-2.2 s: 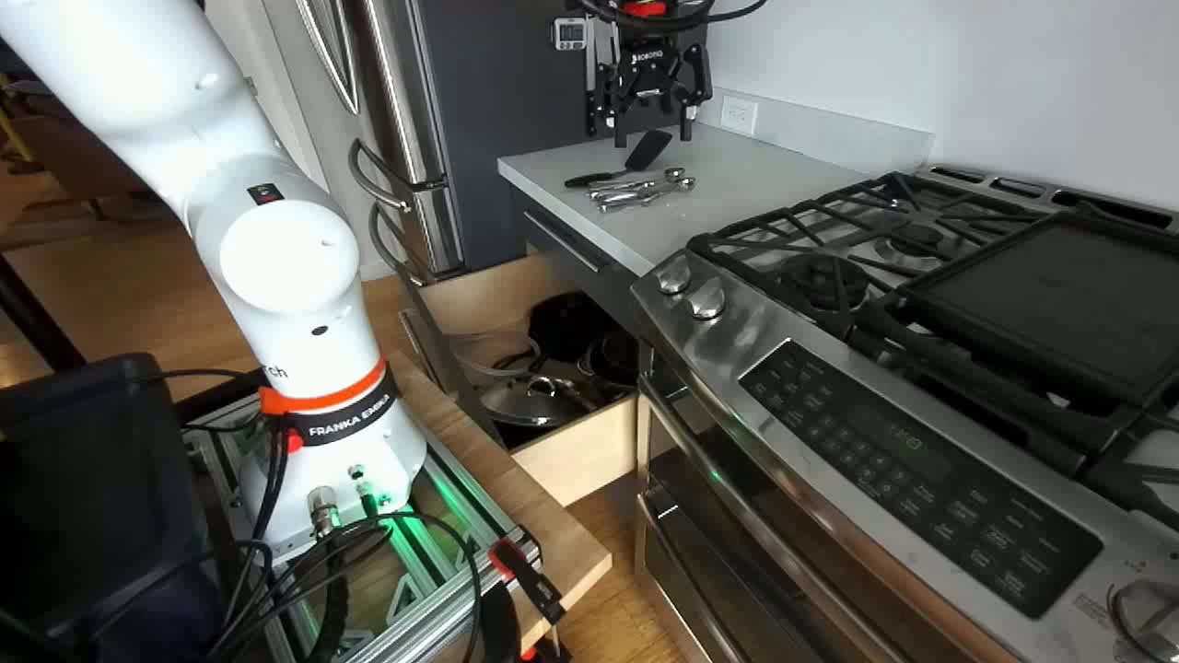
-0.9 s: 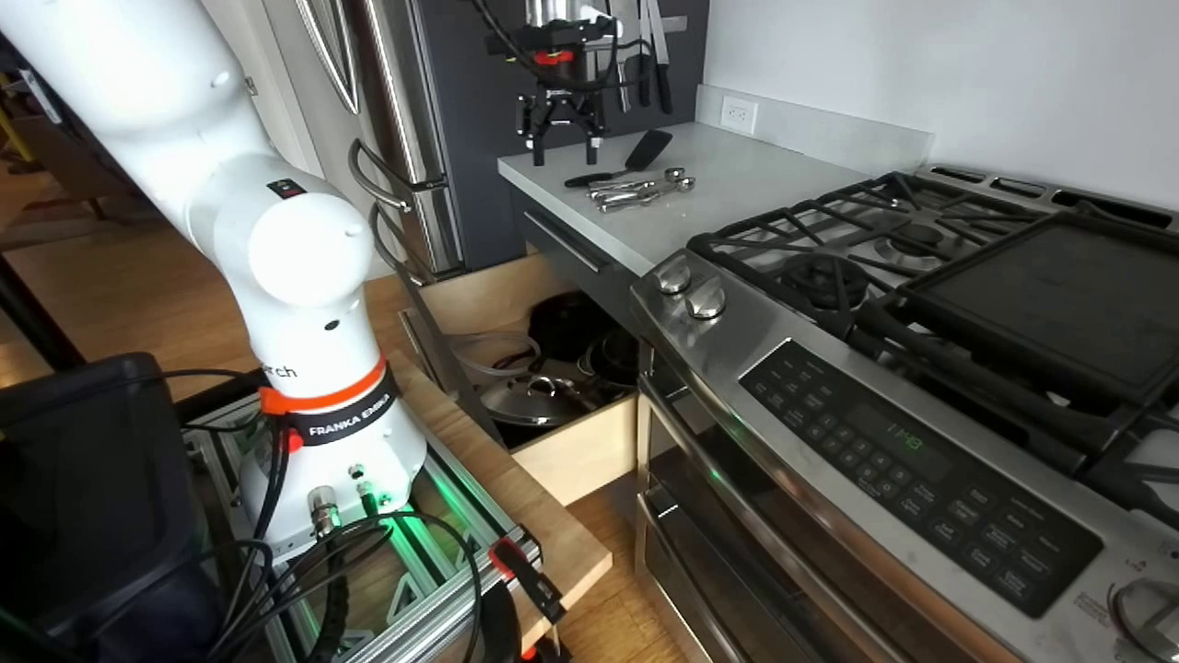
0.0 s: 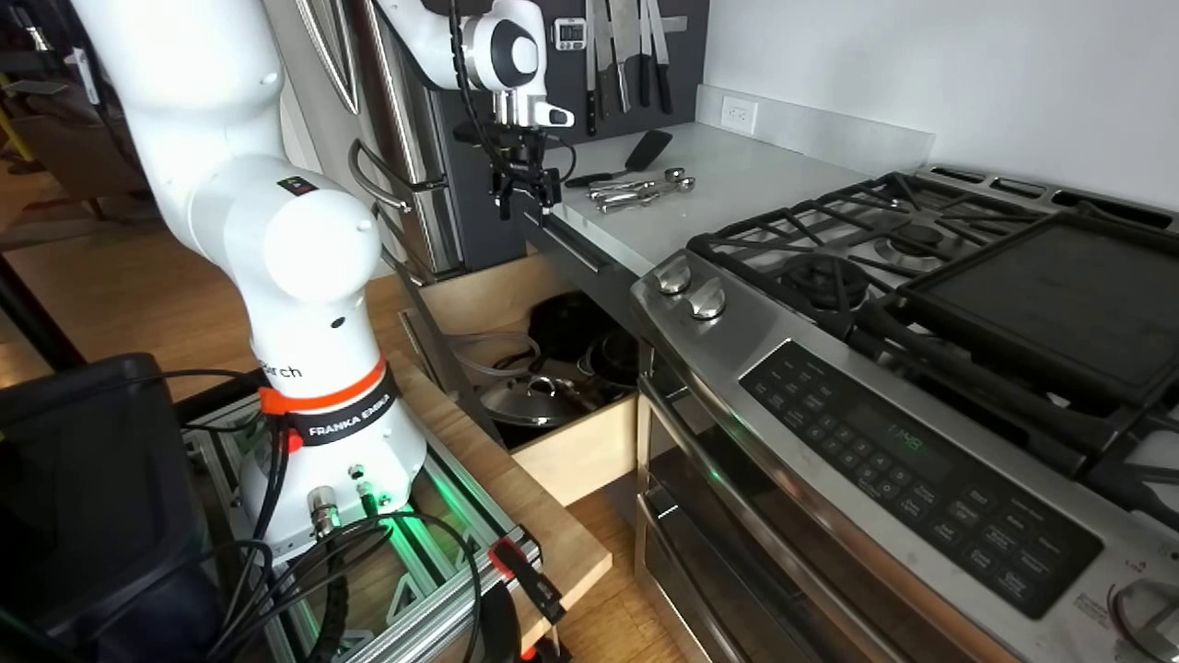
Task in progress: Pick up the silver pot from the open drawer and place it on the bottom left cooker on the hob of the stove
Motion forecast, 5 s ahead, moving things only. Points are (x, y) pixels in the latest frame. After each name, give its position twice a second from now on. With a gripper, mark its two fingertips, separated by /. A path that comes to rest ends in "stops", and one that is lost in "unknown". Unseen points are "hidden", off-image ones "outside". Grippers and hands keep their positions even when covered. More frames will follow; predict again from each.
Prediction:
gripper: (544, 228)/(508, 221) (542, 244)/(512, 244) (551, 261)/(529, 267) (547, 277)/(531, 288) (560, 273)/(545, 291) (562, 298)/(552, 320) (566, 302)/(563, 328) (570, 301)/(567, 328) (575, 321)/(570, 345) (582, 344)/(575, 363) (593, 359)/(584, 374)

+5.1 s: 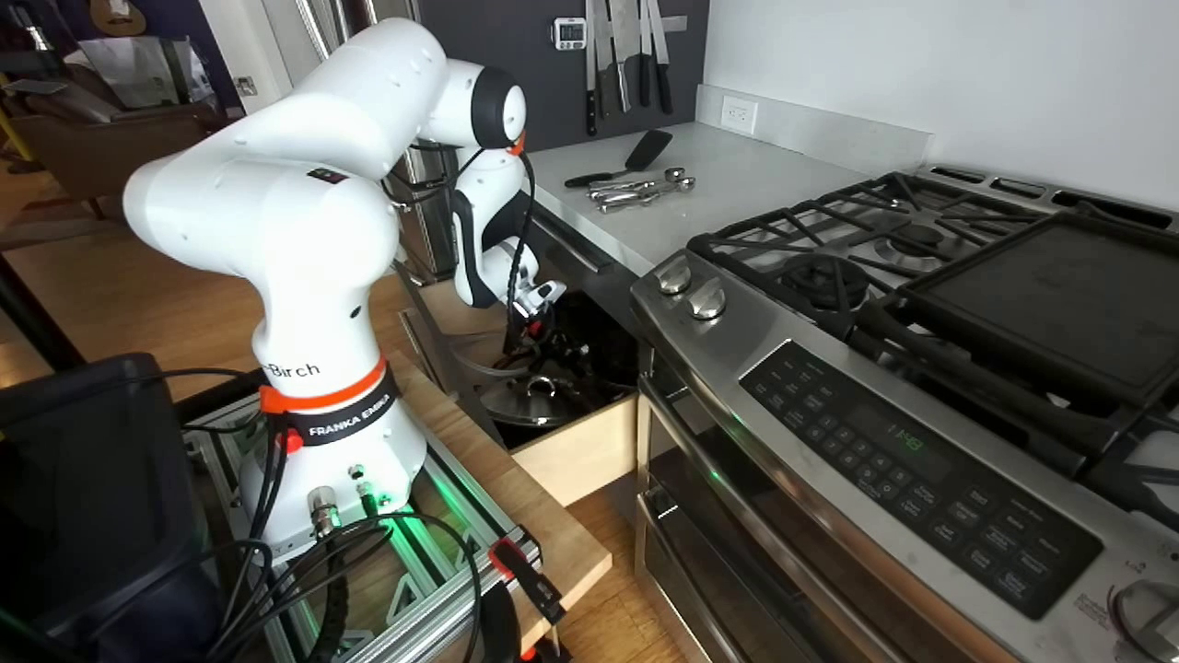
gripper: (594, 361)/(585, 375) (598, 369)/(589, 383) (603, 373)/(595, 386) (605, 386)/(601, 391) (603, 385)/(602, 387) (593, 372)/(593, 375) (580, 355)/(580, 357) (574, 351)/(573, 354) (581, 357)/(581, 359) (593, 374)/(593, 376) (599, 377)/(598, 382)

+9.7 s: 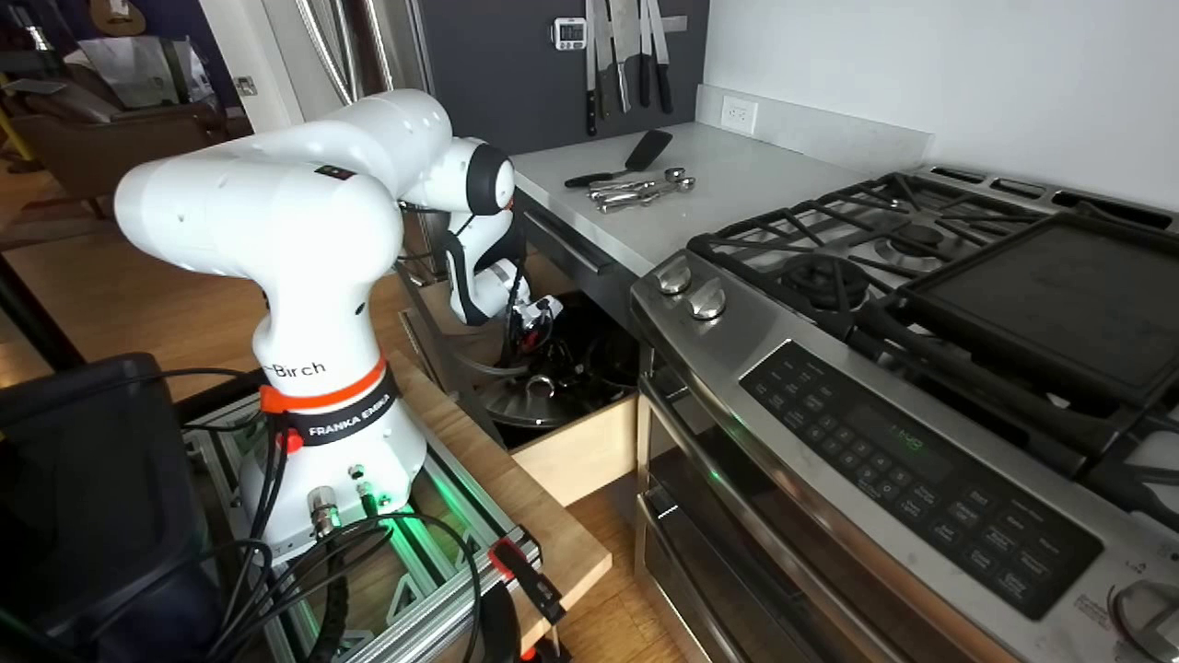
silver pot with long handle: (617, 355) (617, 354) (617, 351) (616, 348) (615, 346) (614, 343) (607, 334) (598, 327) (589, 321) (580, 315) (571, 315)
gripper: (589, 379)/(588, 382) (587, 375)/(587, 377) (585, 364)/(585, 366) (584, 359)/(584, 361) (574, 352)/(573, 355) (568, 338)/(569, 341) (564, 327)/(564, 330) (547, 323)/(547, 326) (542, 311)/(542, 315) (538, 306)/(537, 310) (535, 303)/(535, 307)

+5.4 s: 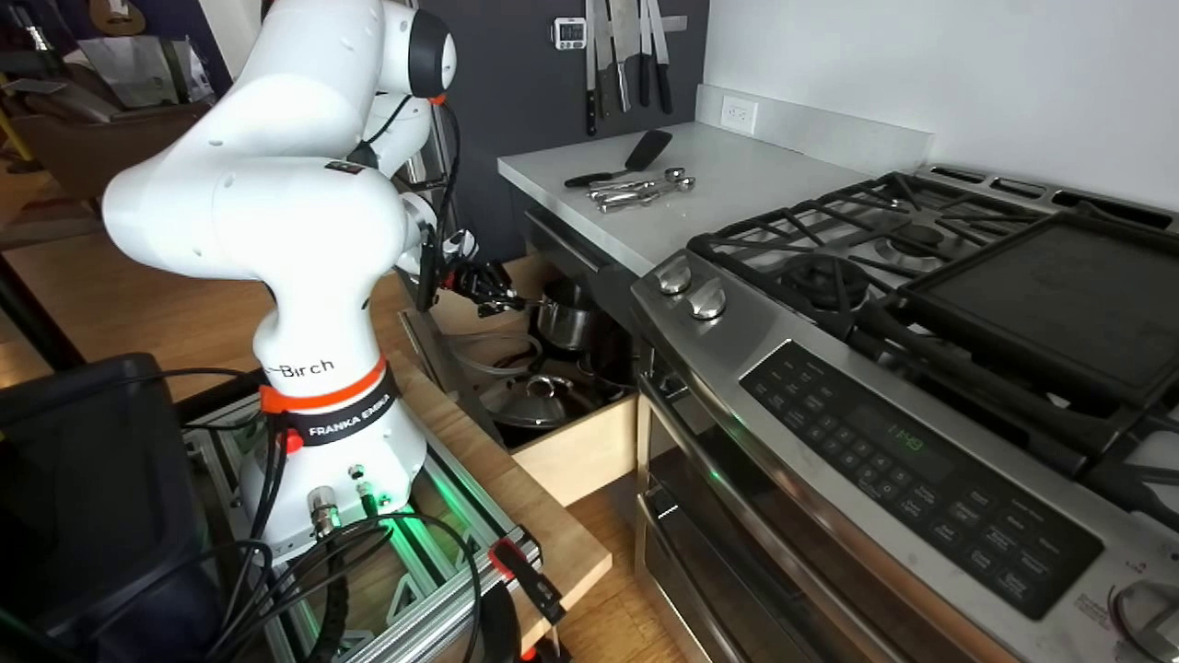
silver pot with long handle: (564, 315) (553, 314) (541, 311) (519, 296) (504, 271) (494, 236) (496, 188) (534, 129) (630, 101) (733, 110) (792, 129)
gripper: (525, 302)/(524, 306) (509, 304)/(508, 308) (490, 295)/(489, 299) (460, 279)/(459, 283) (433, 254)/(433, 258) (412, 228)/(413, 233) (402, 180)/(404, 185) (438, 122)/(440, 128) (525, 71)/(526, 78) (626, 87)/(625, 94) (678, 110)/(678, 117)

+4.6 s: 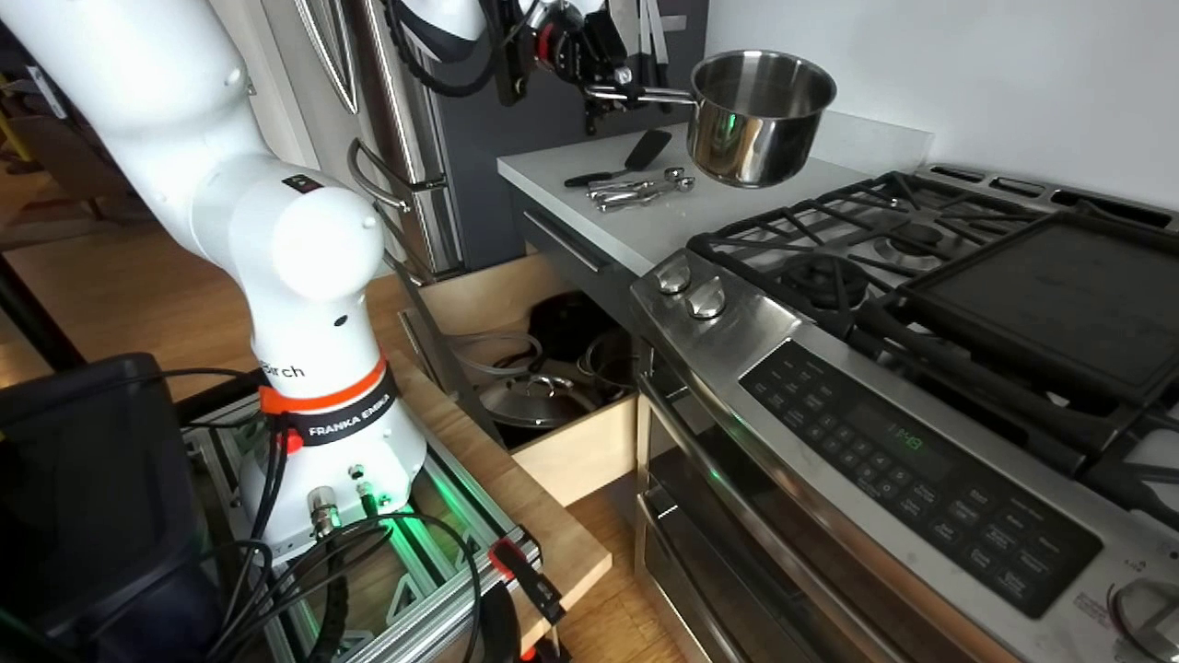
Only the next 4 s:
silver pot with long handle: (753, 118) (801, 132) (817, 160) (830, 188) (839, 199) (846, 206) stops
gripper: (640, 95)/(640, 101) (684, 114)/(684, 121) (699, 143)/(699, 149) (711, 169)/(711, 175) (727, 174)/(727, 180) (733, 185)/(732, 191) (740, 166)/(738, 194) (721, 141)/(717, 201) (681, 132)/(677, 187)

